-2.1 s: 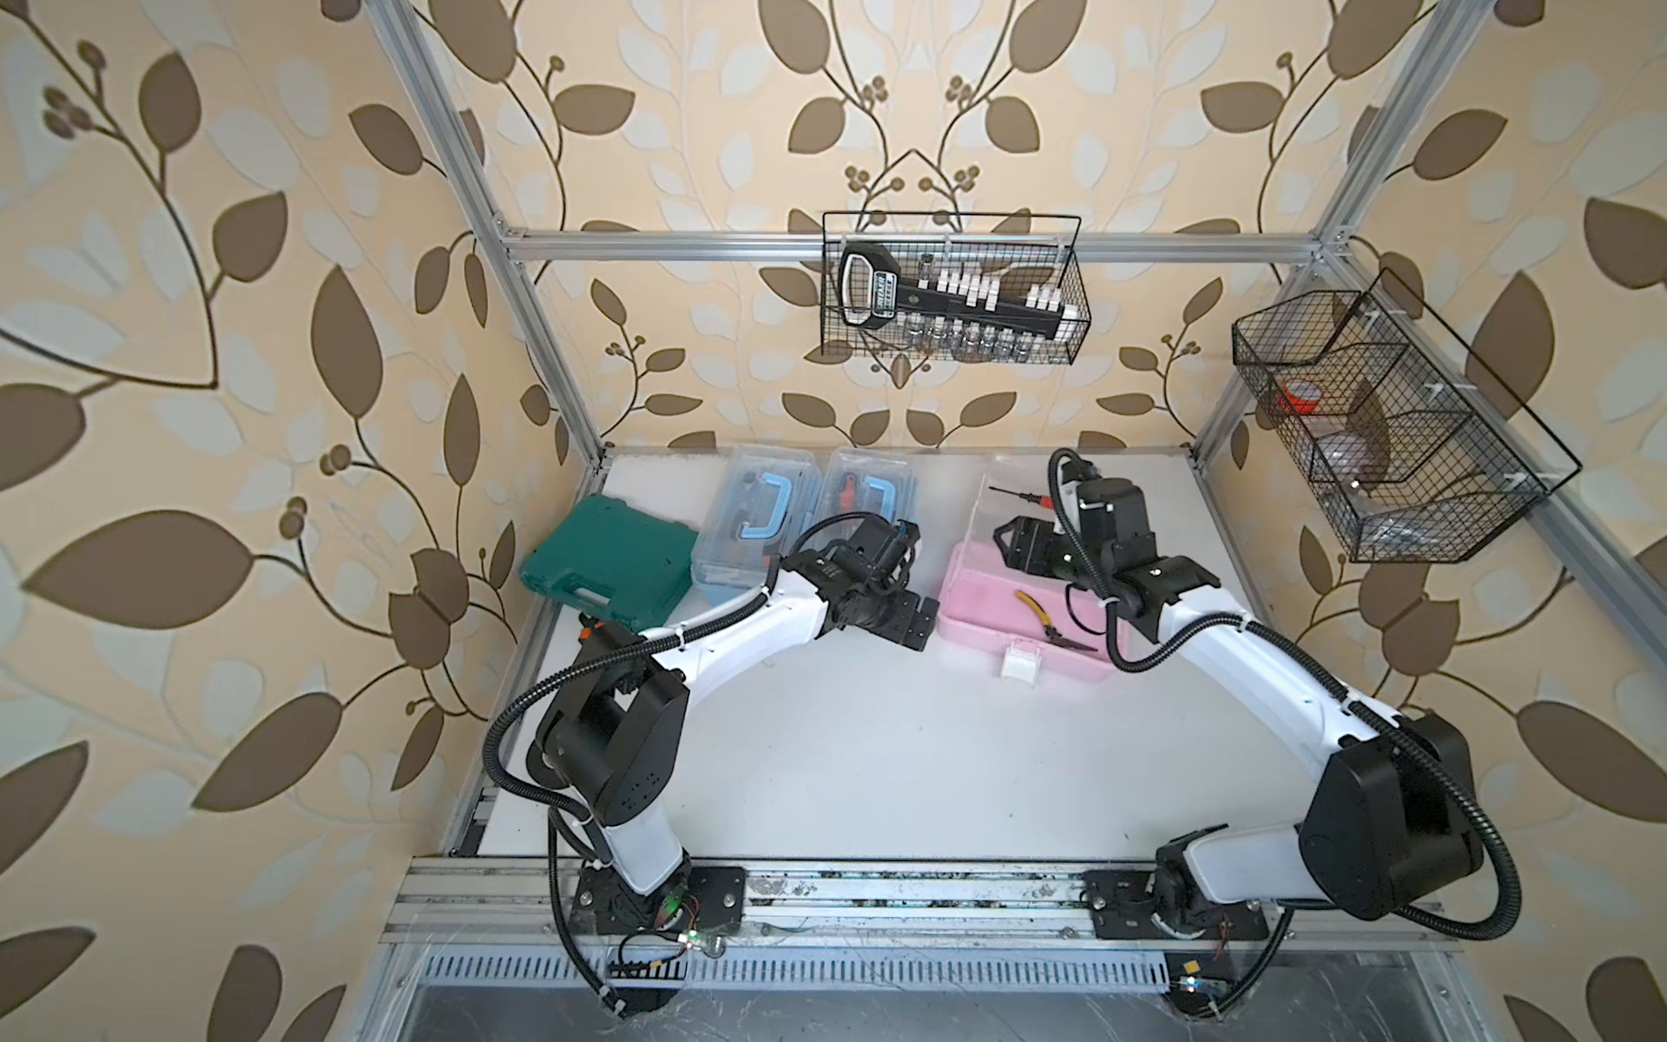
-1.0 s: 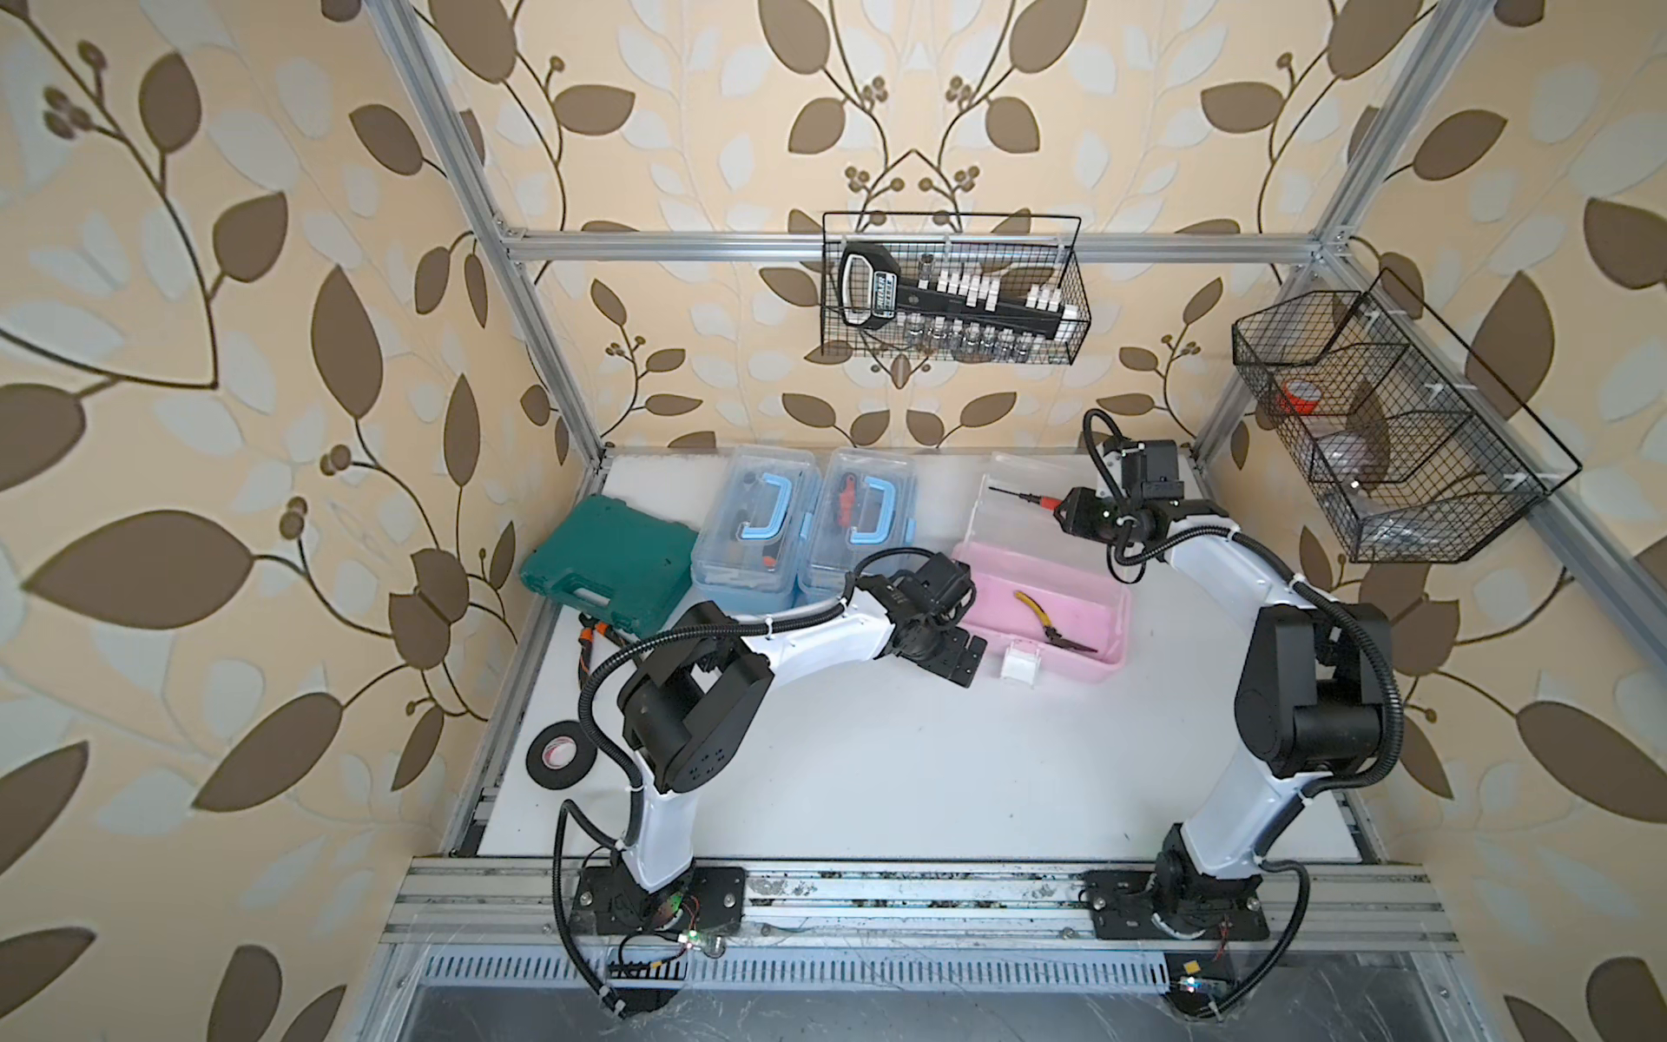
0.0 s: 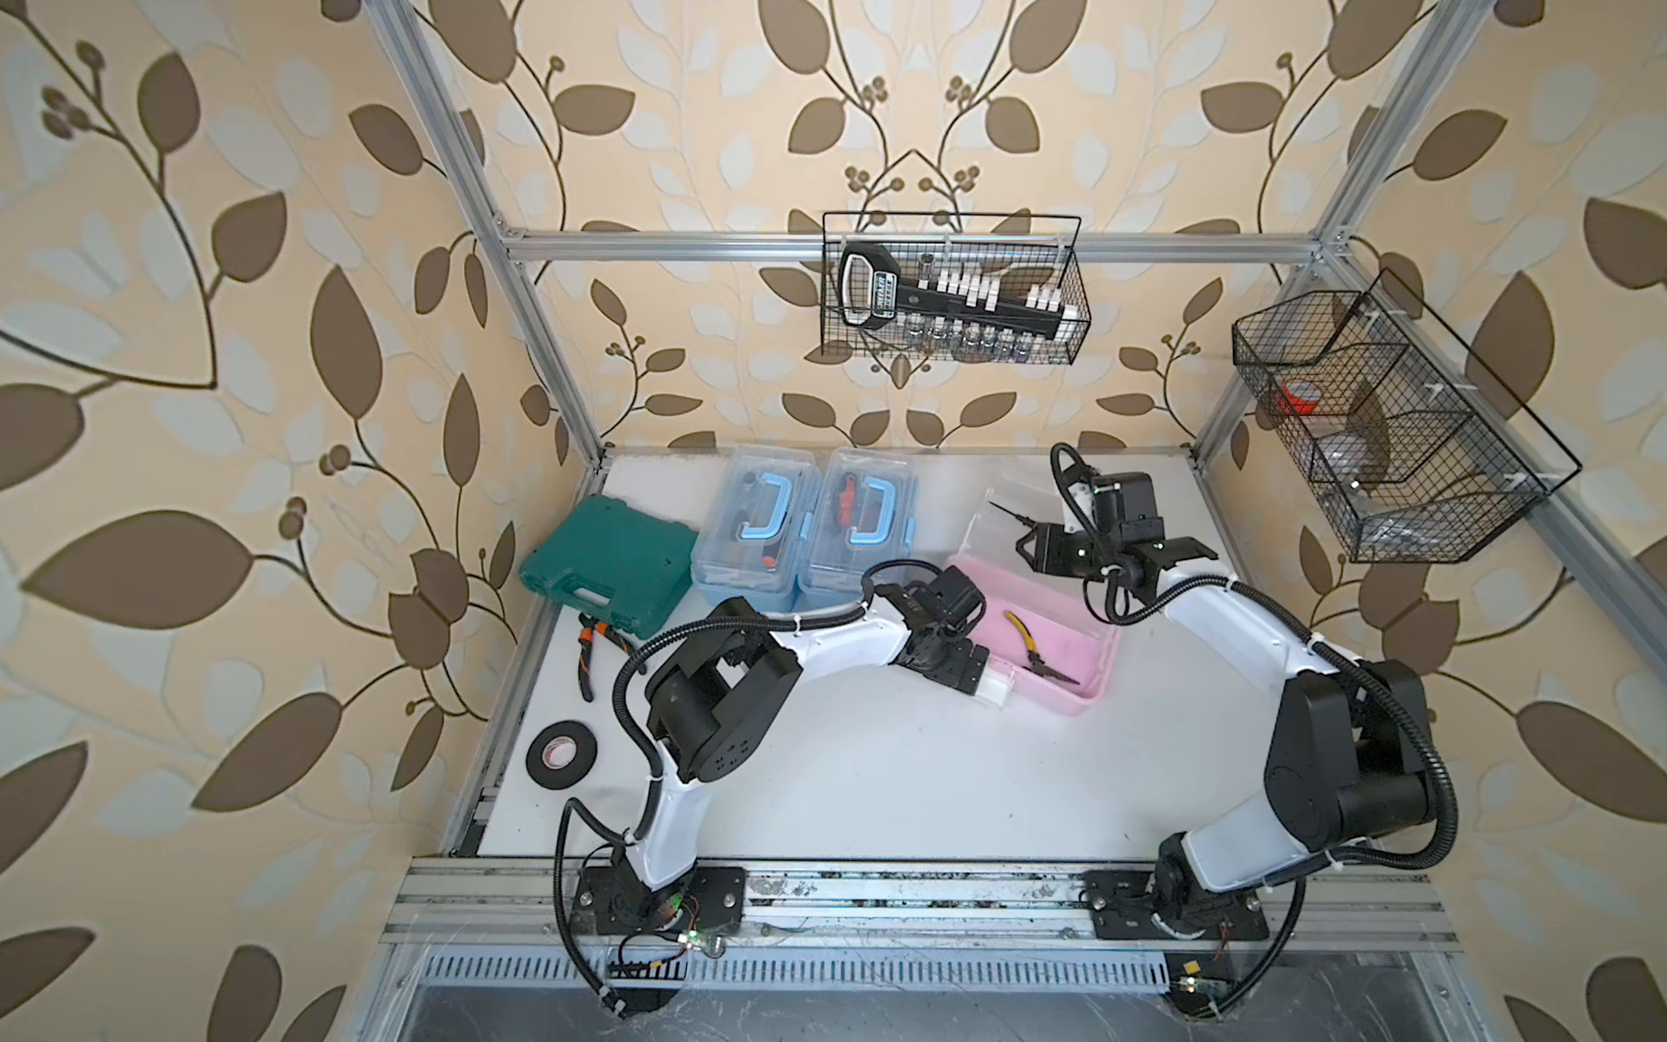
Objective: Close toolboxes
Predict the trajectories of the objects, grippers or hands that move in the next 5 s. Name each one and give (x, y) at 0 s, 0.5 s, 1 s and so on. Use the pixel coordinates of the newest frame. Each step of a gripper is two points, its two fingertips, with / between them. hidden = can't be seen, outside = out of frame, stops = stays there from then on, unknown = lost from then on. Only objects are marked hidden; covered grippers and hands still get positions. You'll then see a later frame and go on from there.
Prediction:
robot's right gripper: (1017, 546)/(1041, 549) (1011, 579)/(1034, 582) (1056, 515)/(1081, 513) (1083, 530)/(1099, 525) (1081, 518)/(1084, 517) (1072, 520)/(1081, 515) (1067, 513)/(1069, 512) (1054, 527)/(1057, 523) (1043, 530)/(1047, 525) stops

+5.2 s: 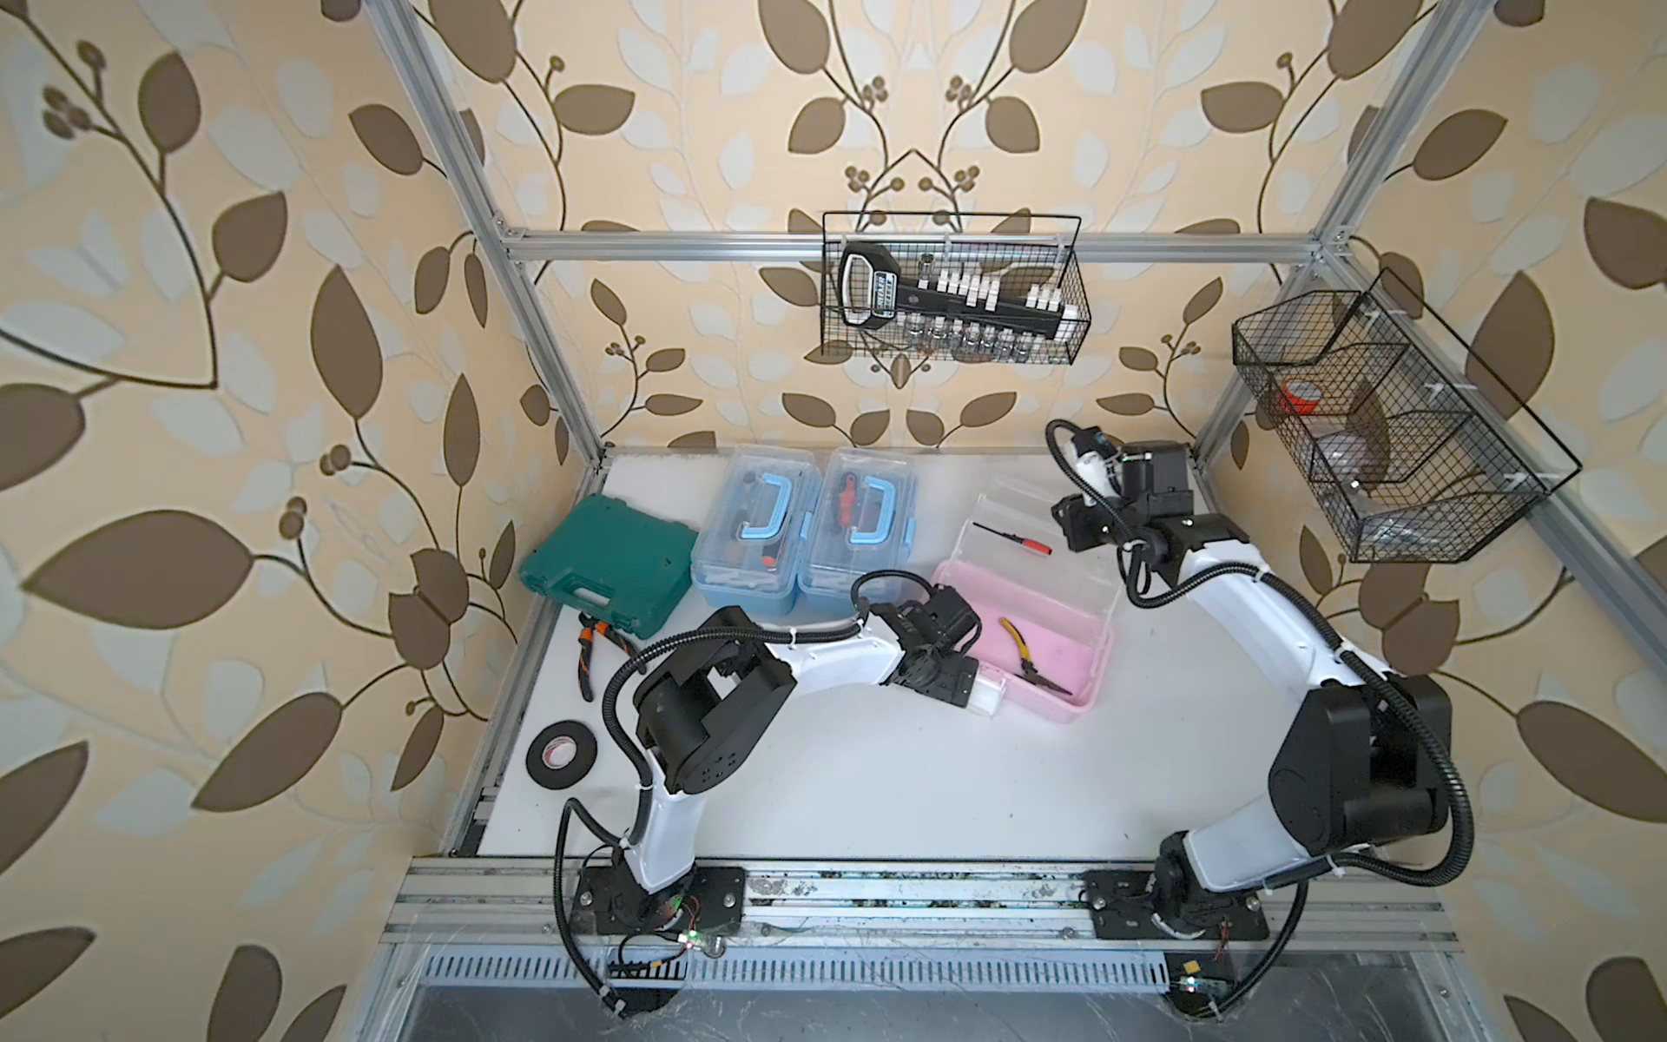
pink toolbox with clear lid: (1029, 604) (1032, 602) (1032, 602) (1032, 604) (1032, 604) (1032, 607) (1035, 627) (1037, 649) (1037, 657) stops
robot's right gripper: (1054, 511)/(1072, 506) (1076, 493)/(1099, 491) (1063, 502)/(1082, 498) (1051, 509)/(1065, 503) (1051, 515)/(1064, 508) (1038, 534)/(1051, 527) (1031, 558)/(1047, 550) (991, 573)/(1011, 563) (972, 602)/(993, 592) (964, 607)/(988, 596) (957, 607)/(986, 594)

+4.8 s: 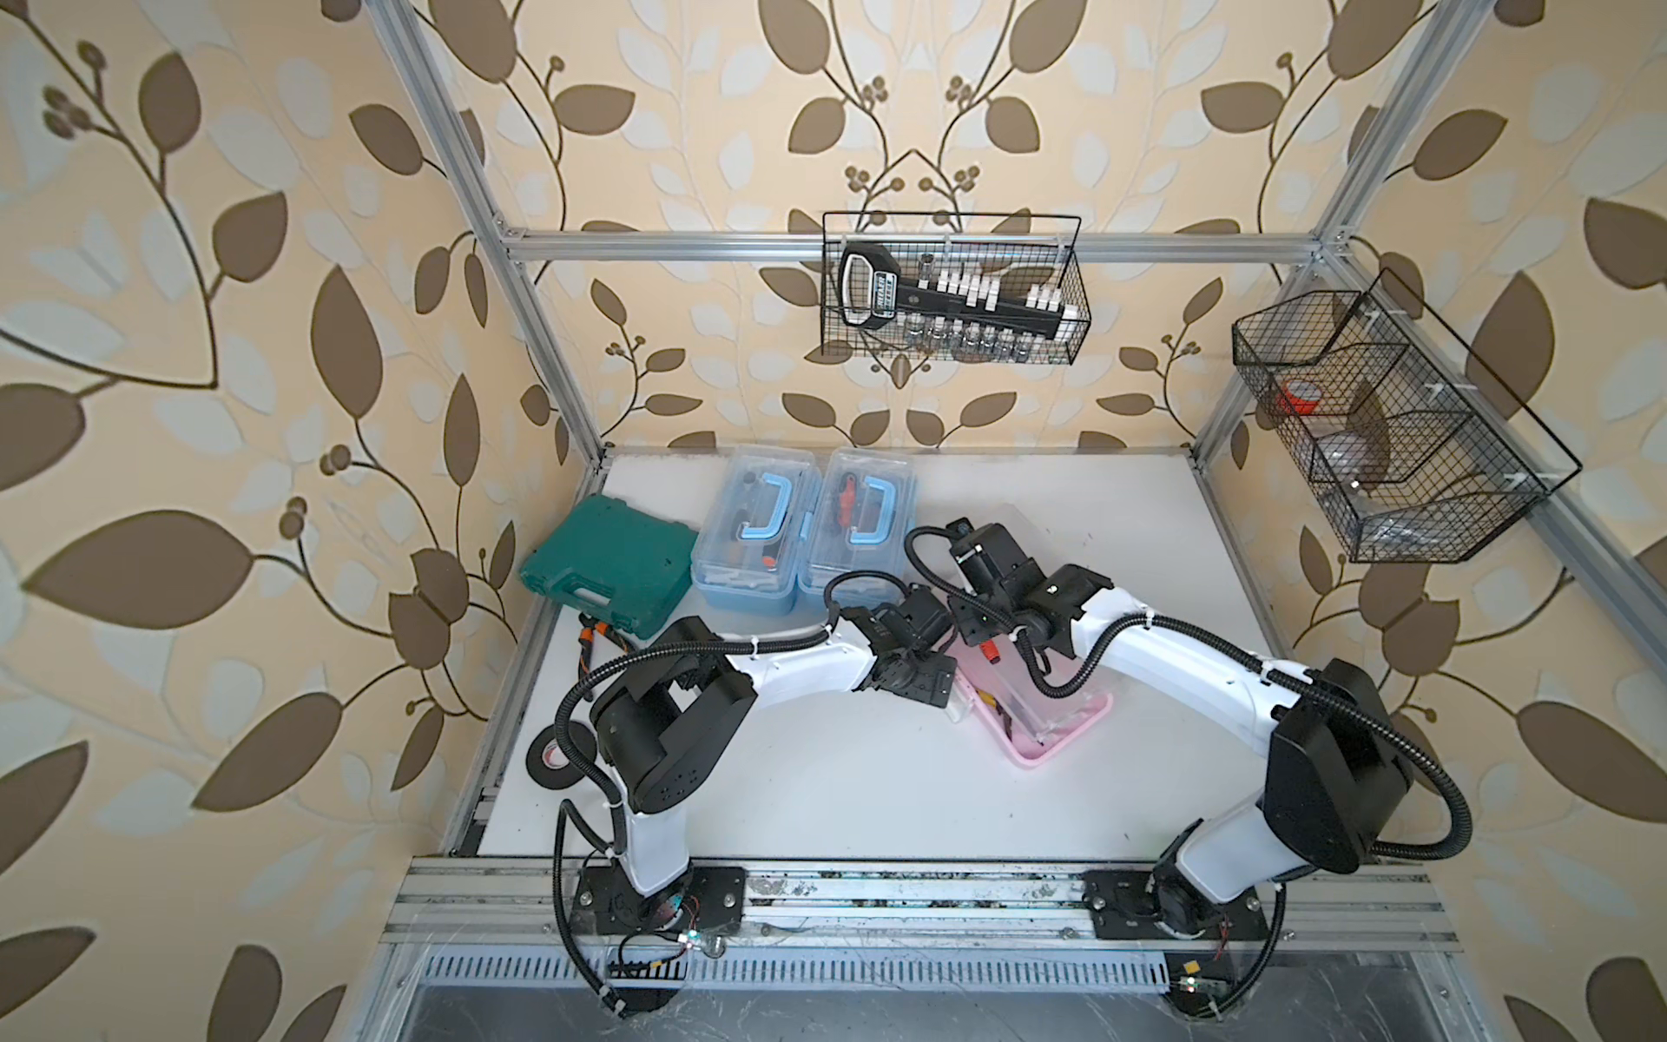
robot's left gripper: (883, 668)/(943, 685) (887, 664)/(947, 681) (887, 656)/(947, 674) (891, 637)/(951, 647) (912, 635)/(971, 640) (905, 642)/(964, 643) (905, 643)/(964, 643) (906, 642)/(966, 642) (901, 639)/(960, 637) (885, 634)/(945, 631) (873, 636)/(934, 632)
robot's right gripper: (957, 610)/(985, 597) (953, 601)/(983, 589) (951, 596)/(981, 585) (950, 592)/(979, 582) (943, 594)/(971, 584) (941, 594)/(969, 585) (930, 590)/(984, 575) (919, 595)/(975, 578) (912, 582)/(969, 563) (890, 563)/(946, 542) (879, 567)/(935, 542)

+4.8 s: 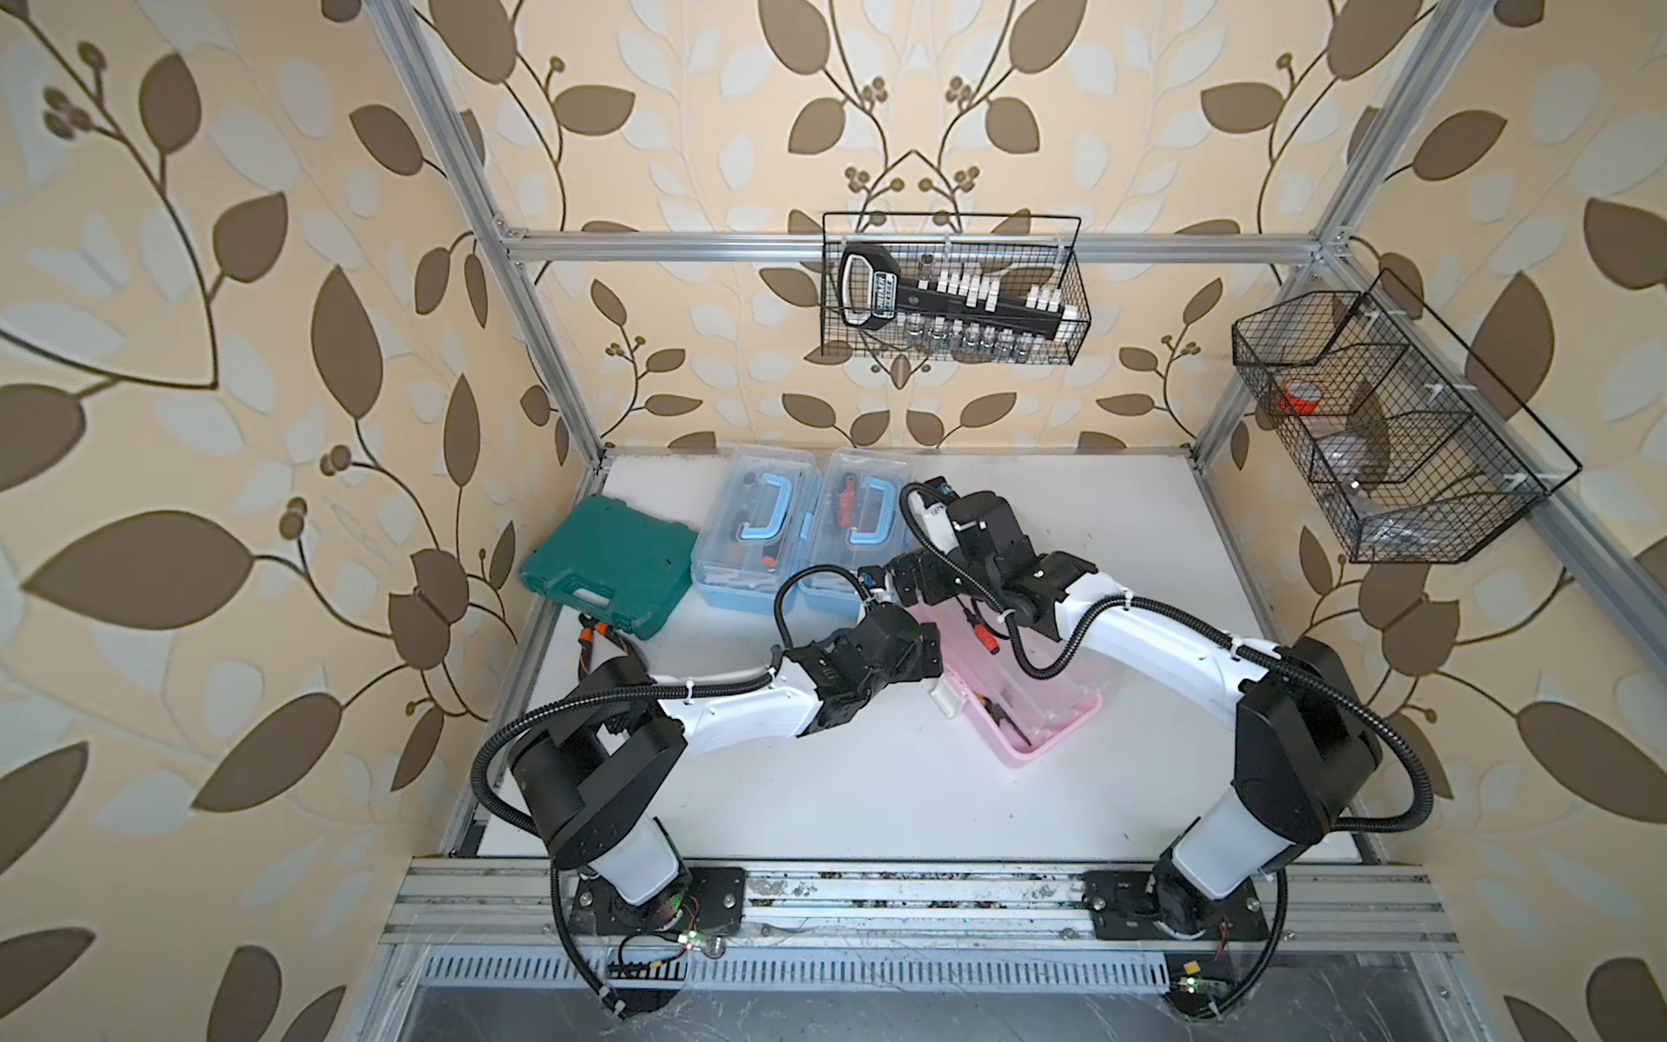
robot's left gripper: (878, 639)/(938, 636) (875, 650)/(936, 650) (869, 659)/(930, 661) (859, 674)/(921, 687) (889, 690)/(946, 723) (888, 678)/(946, 707) (899, 665)/(958, 694) (902, 661)/(958, 691) (899, 649)/(957, 673) (876, 636)/(936, 655) (883, 638)/(942, 662)
robot's right gripper: (884, 569)/(939, 547) (843, 543)/(899, 511) (895, 522)/(961, 499) (978, 643)/(1034, 625) (985, 642)/(1035, 629) (995, 615)/(1041, 607) (1005, 593)/(1053, 588) stops

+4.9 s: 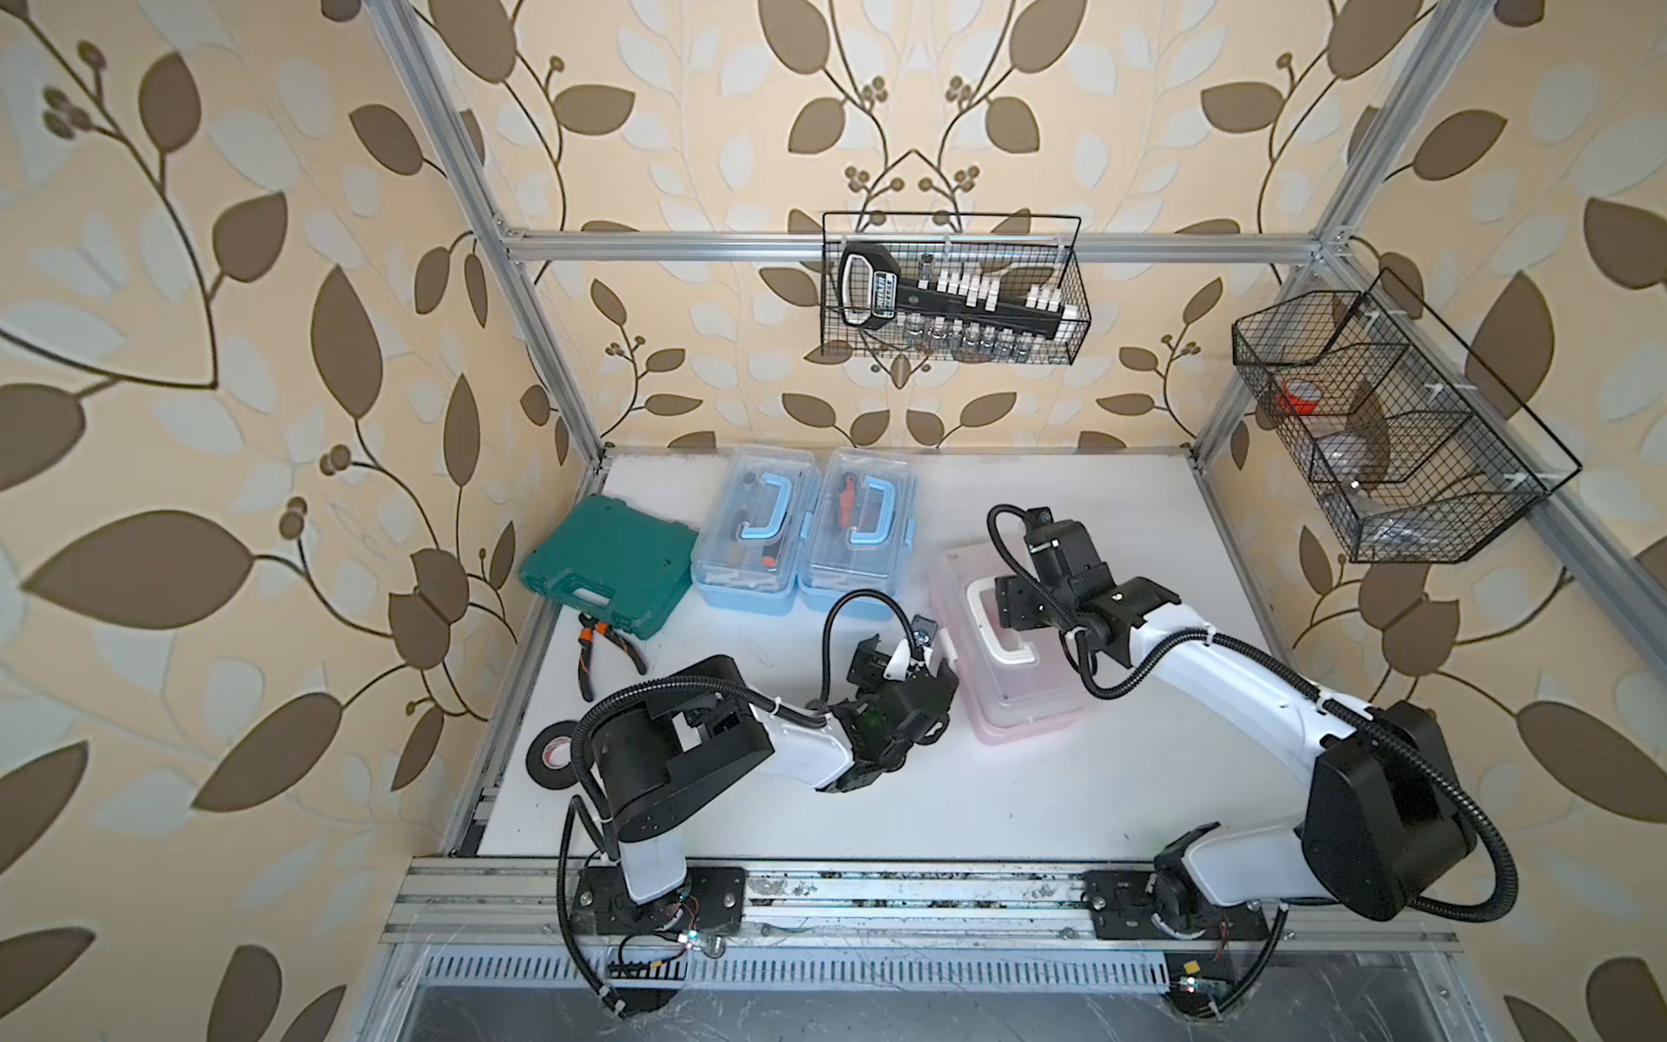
robot's left gripper: (881, 638)/(941, 662) (882, 628)/(944, 651) (871, 638)/(935, 652) (877, 646)/(935, 641) (898, 654)/(946, 645) (907, 655)/(947, 645) (918, 653)/(946, 645) (927, 648)/(943, 644) (922, 650)/(934, 647) stops

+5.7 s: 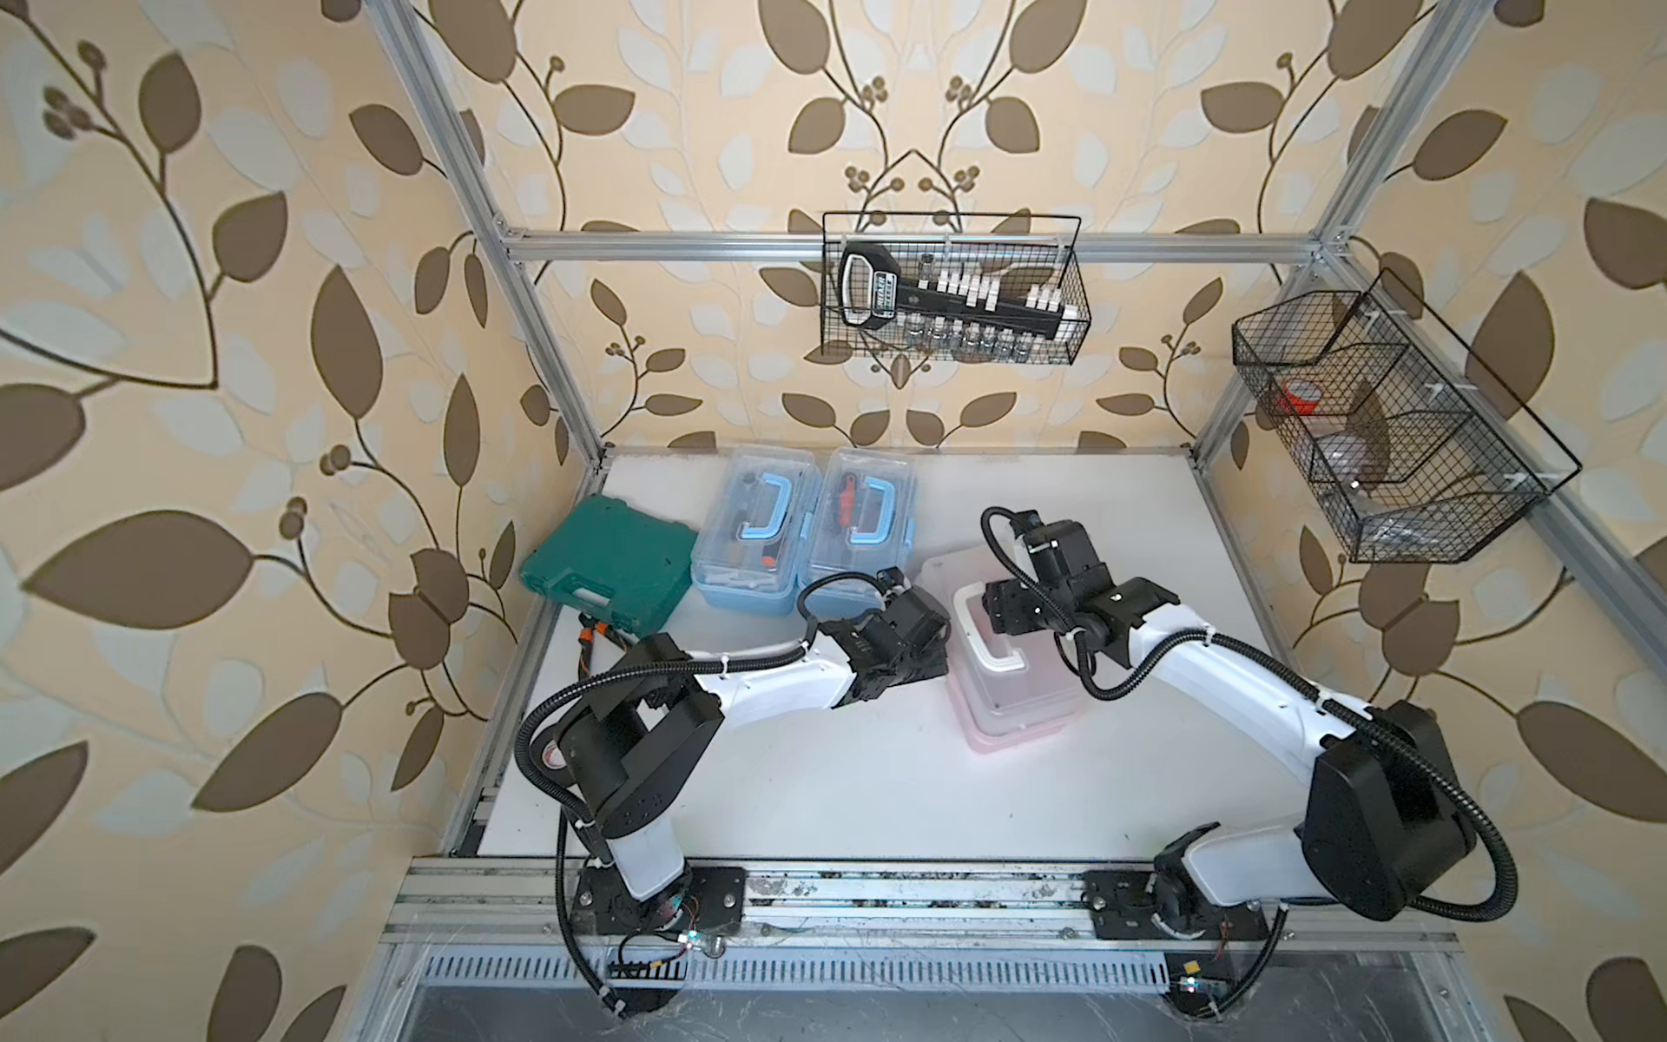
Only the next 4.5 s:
robot's left gripper: (924, 653)/(934, 651) (921, 654)/(931, 652) (918, 648)/(930, 646) (916, 642)/(945, 638) (915, 634)/(947, 631) (911, 621)/(945, 617) (843, 656)/(877, 650) (878, 655)/(912, 649) (891, 649)/(925, 644) (892, 650)/(926, 646)

